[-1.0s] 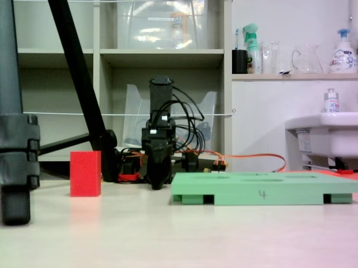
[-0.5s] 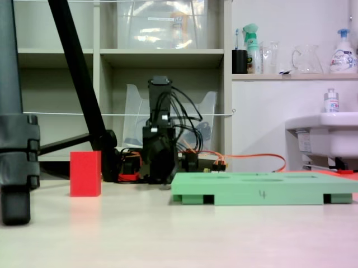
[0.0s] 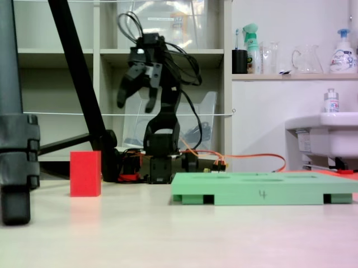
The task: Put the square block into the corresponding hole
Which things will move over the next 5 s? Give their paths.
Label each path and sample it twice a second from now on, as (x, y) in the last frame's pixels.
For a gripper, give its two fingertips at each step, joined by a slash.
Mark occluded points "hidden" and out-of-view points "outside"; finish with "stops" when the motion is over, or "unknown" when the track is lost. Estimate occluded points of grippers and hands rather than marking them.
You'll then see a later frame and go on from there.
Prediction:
red square block: (86, 174) (86, 174) (86, 174) (86, 174) (93, 173) (99, 146) (187, 108) (263, 126) (289, 151) (301, 156) (300, 173)
black robot gripper: (120, 107)/(148, 112) (73, 119)/(113, 128) (68, 133)/(112, 144) (62, 148)/(110, 160) (73, 166)/(113, 171) (84, 141)/(118, 145) (170, 108)/(204, 105) (244, 129)/(279, 123) (270, 153)/(304, 146) (281, 161)/(316, 152) (277, 173)/(321, 166)

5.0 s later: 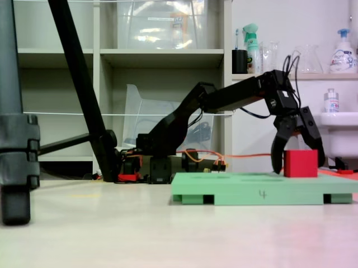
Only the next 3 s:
black robot gripper: (277, 173)/(321, 166) (253, 108)/(292, 107) (200, 62)/(204, 61) (162, 158)/(166, 158) (154, 181)/(158, 181) (154, 185)/(157, 185) (154, 188)/(157, 188)

